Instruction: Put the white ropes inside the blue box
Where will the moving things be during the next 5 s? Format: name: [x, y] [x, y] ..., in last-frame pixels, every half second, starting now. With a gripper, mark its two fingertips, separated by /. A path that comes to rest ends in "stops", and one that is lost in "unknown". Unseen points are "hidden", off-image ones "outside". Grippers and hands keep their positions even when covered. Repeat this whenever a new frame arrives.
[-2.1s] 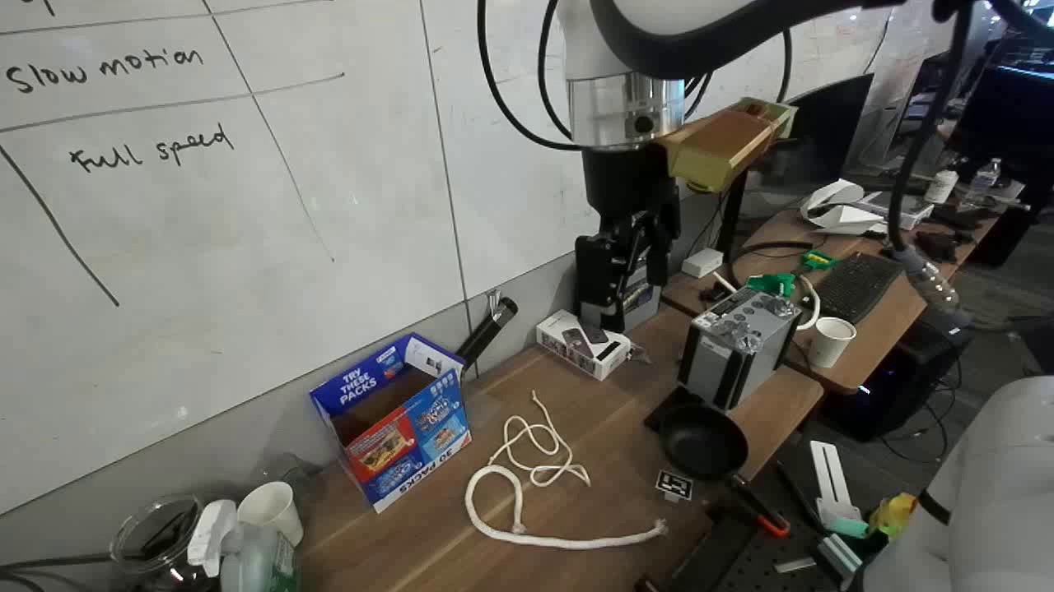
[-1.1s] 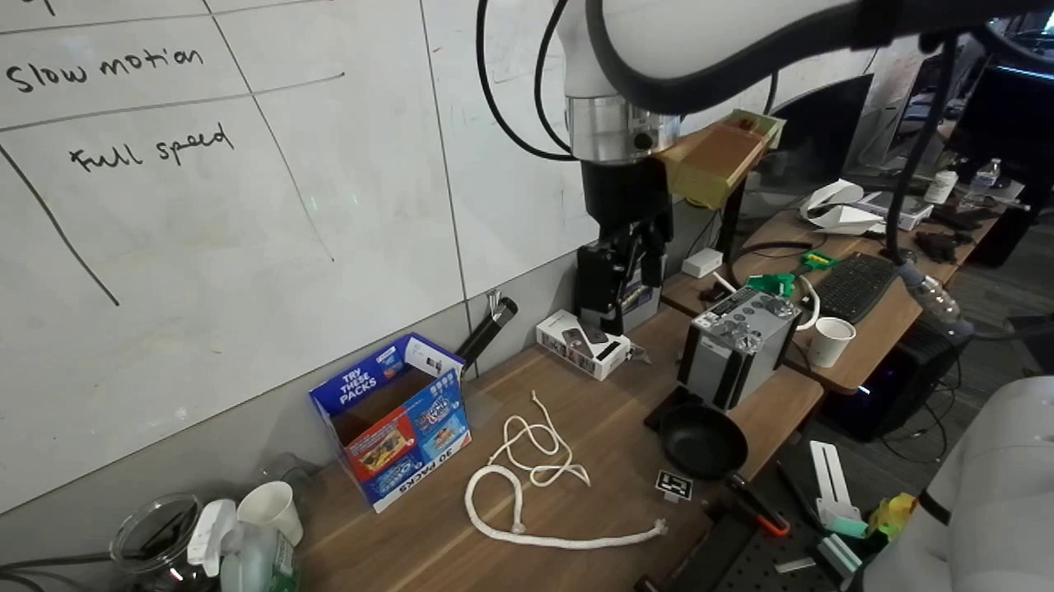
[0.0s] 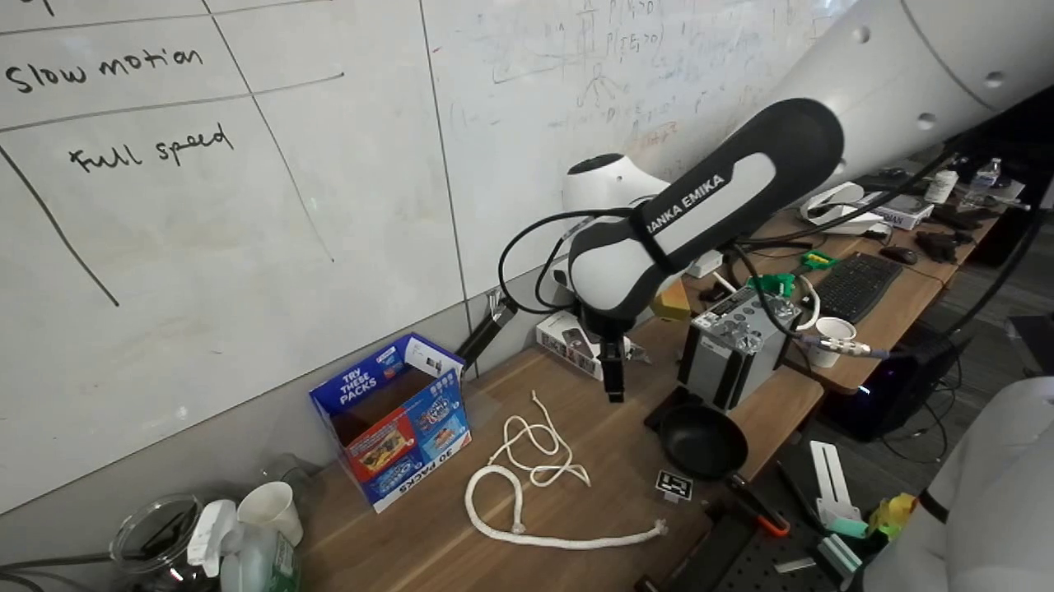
gripper: [616, 359]/[617, 396] [604, 386]/[610, 422] [576, 413]/[580, 448] [579, 437]/[585, 470] [573, 450]/[583, 482] [560, 455]/[572, 487] stops

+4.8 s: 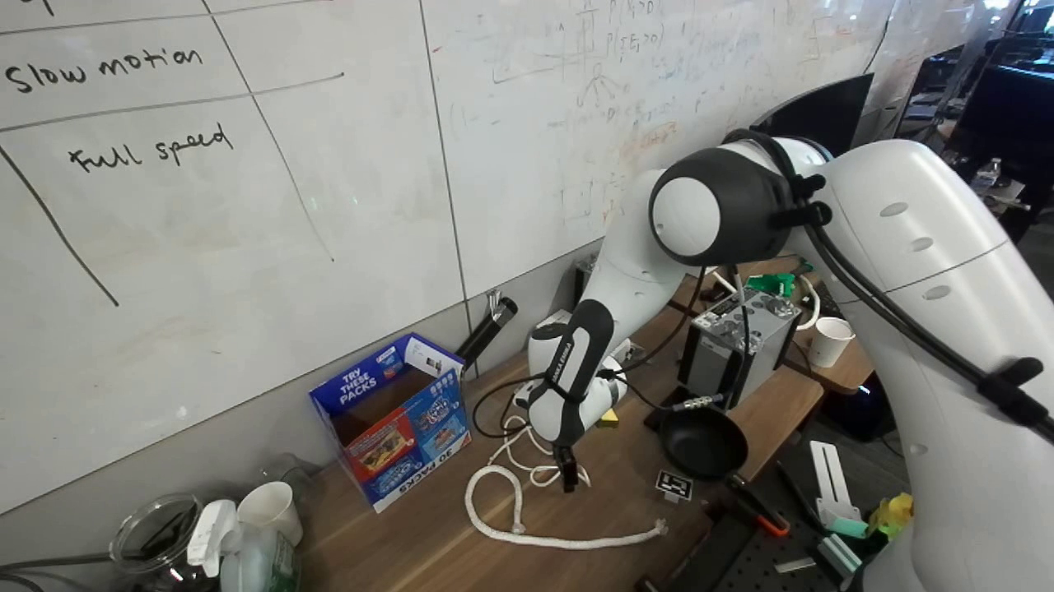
thin white rope: [538, 447] [540, 449] [541, 451] [540, 452] [523, 447] [467, 425] [418, 417] [404, 415] [417, 429] [429, 445] [438, 459]
blue cardboard box: [394, 421] [394, 421] [394, 421] [394, 421] [394, 421] [394, 421] [394, 421] [394, 421] [394, 421] [401, 427] [410, 434]
gripper: [559, 457]/[570, 488] [559, 458]/[569, 488] [560, 467]/[565, 480] [561, 474]/[562, 476] [533, 461]/[534, 464] [471, 414]/[471, 416] [398, 350]/[396, 353] [363, 321]/[360, 323] [397, 352]/[394, 355] [432, 392]/[430, 395] [455, 428]/[453, 431]

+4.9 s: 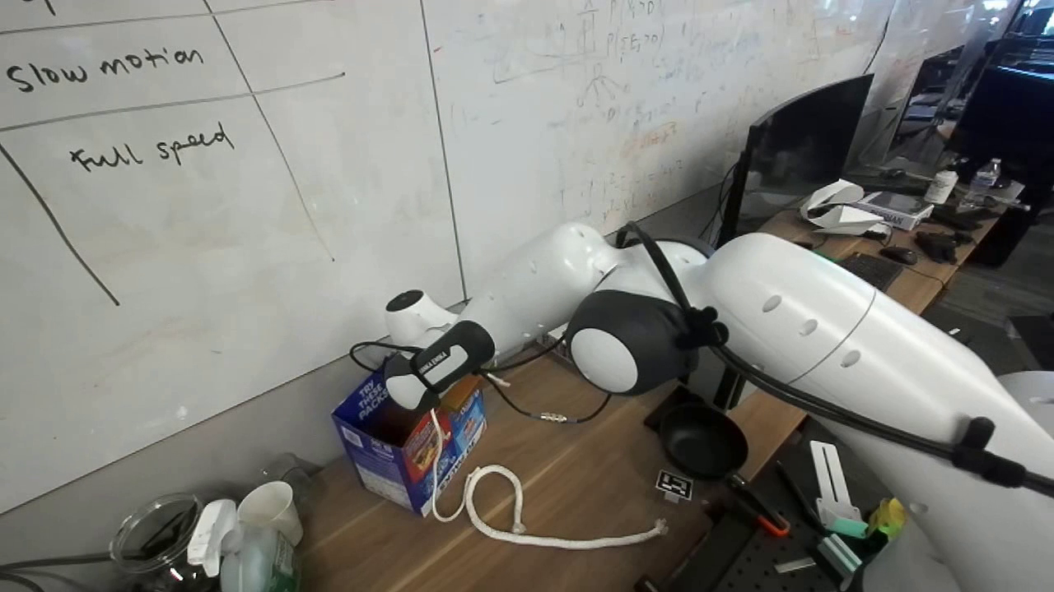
thin white rope: [438, 459] [439, 459] [446, 450] [458, 442] [486, 450] [504, 454] stops
blue cardboard box: [410, 434] [410, 434] [414, 421] [423, 408] [447, 410] [467, 408] stops
gripper: [455, 427]/[453, 430] [451, 423]/[449, 425] [451, 411]/[441, 423] [438, 380]/[415, 409] [479, 397]/[453, 427] [495, 401]/[465, 423] [483, 349]/[450, 368] [499, 295]/[466, 312] [521, 296]/[490, 315] [567, 349]/[540, 374] [617, 420]/[599, 454]

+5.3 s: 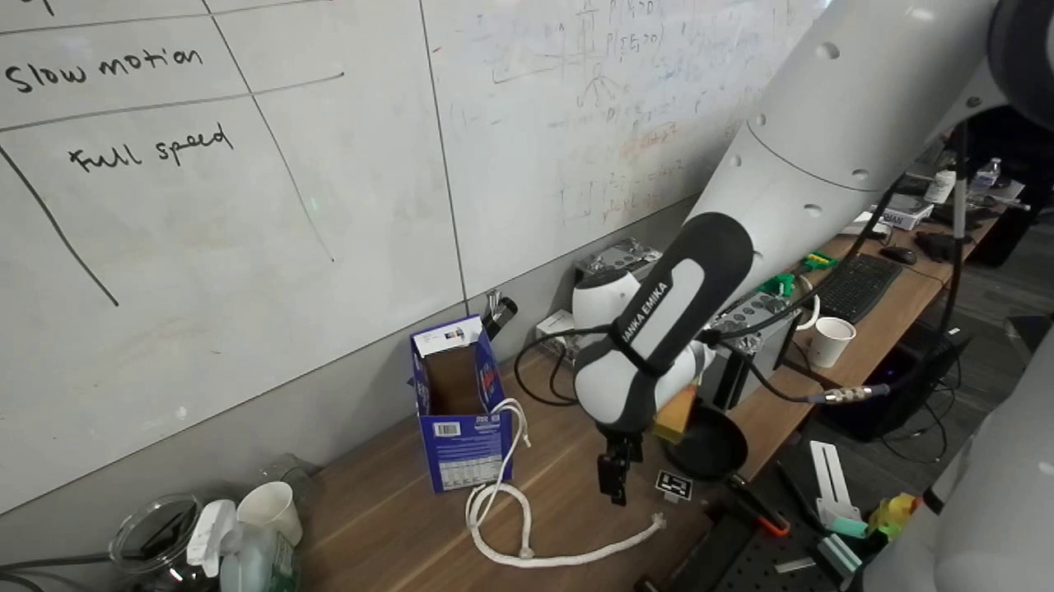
gripper: [635, 460]/[621, 501] [595, 500]/[580, 547] [561, 521]/[545, 569] [545, 527]/[527, 572] [544, 531]/[526, 574] stops

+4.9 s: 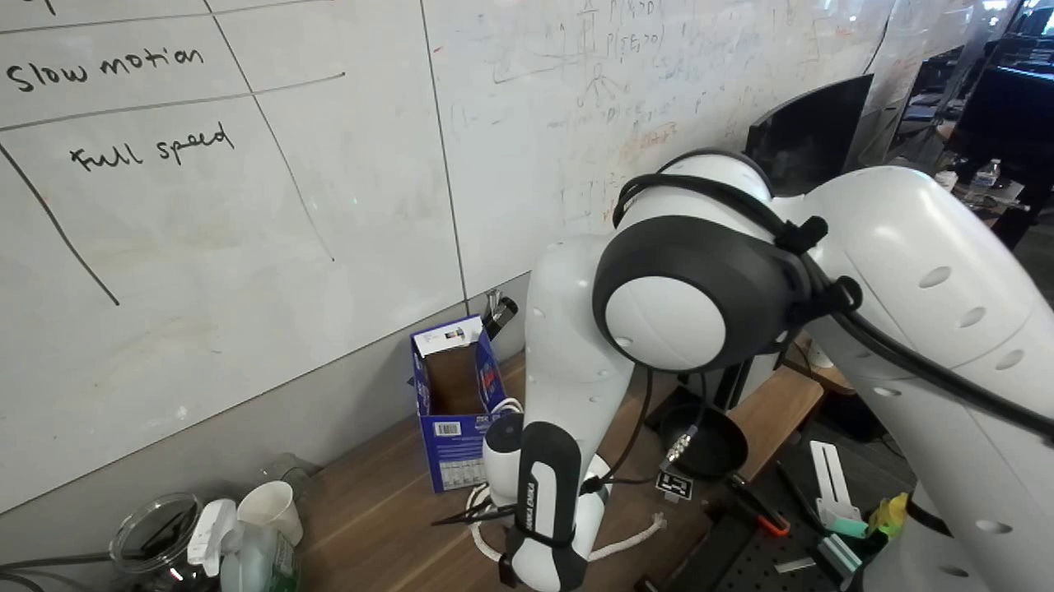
thin white rope: [502, 454] [502, 455] [502, 457] [499, 455] [494, 452] [489, 415] [486, 386] [483, 374] [483, 365] [483, 357] [478, 351]
thick white rope: [547, 533] [547, 533] [548, 532] [538, 514] [522, 486] [487, 417] [472, 364] [468, 346] [468, 327] [471, 311] [462, 312]
gripper: [538, 531]/[519, 577] [540, 533]/[522, 578] [533, 545]/[525, 564] [530, 548]/[528, 554] [510, 483]/[507, 488] [476, 381]/[473, 385] [452, 314]/[447, 318] [452, 297]/[448, 301] [449, 274]/[444, 278] [462, 269]/[457, 272] [446, 267]/[441, 270]

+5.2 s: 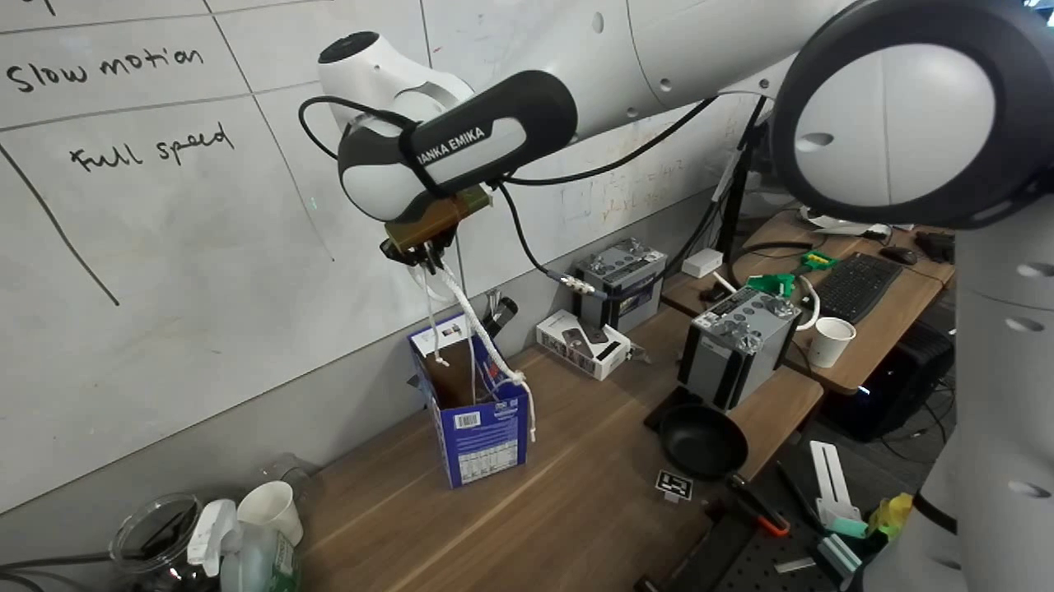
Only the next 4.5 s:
thin white rope: [476, 349] [476, 353] [477, 355] [481, 362] [489, 382] [498, 402] stops
thick white rope: [458, 312] [453, 321] [454, 326] [457, 336] [463, 368] [469, 399] stops
gripper: [439, 265]/[434, 268] [435, 275]/[430, 278] [437, 277]/[433, 279] [442, 275]/[429, 282] [454, 268]/[417, 287] [490, 266]/[453, 295] [548, 272]/[524, 303] [576, 315]/[565, 343] [573, 350]/[568, 380] [563, 378]/[560, 408]

